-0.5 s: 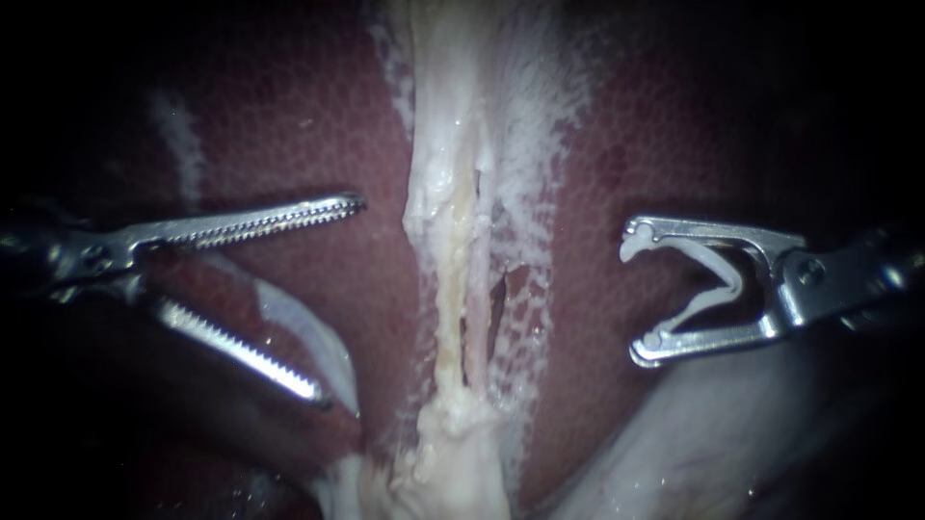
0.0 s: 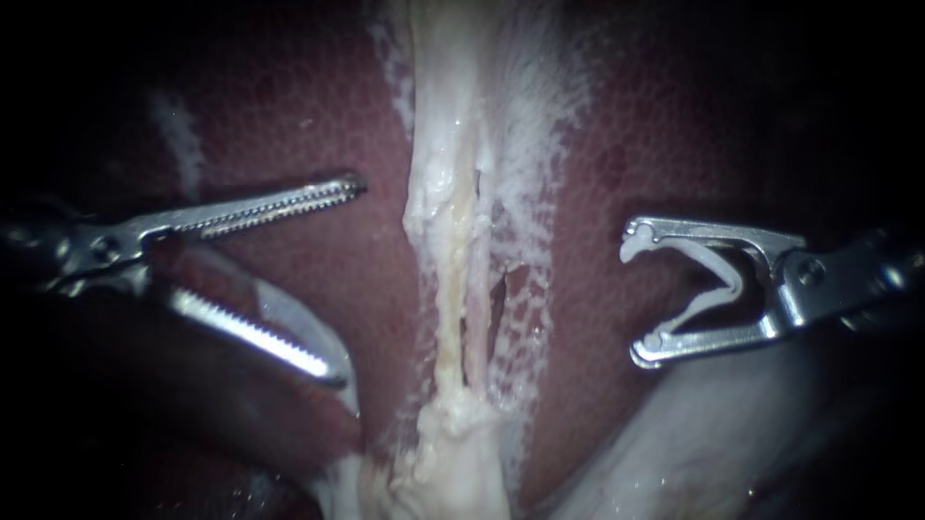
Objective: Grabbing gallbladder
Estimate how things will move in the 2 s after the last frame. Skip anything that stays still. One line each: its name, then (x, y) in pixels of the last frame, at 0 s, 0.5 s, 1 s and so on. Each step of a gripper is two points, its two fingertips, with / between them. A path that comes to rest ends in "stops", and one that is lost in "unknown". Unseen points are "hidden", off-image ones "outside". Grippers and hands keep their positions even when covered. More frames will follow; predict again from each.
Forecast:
left gripper: (363, 183)/(344, 377) (396, 181)/(395, 360) (431, 176)/(449, 311) (443, 176)/(459, 217) (441, 177)/(448, 191)

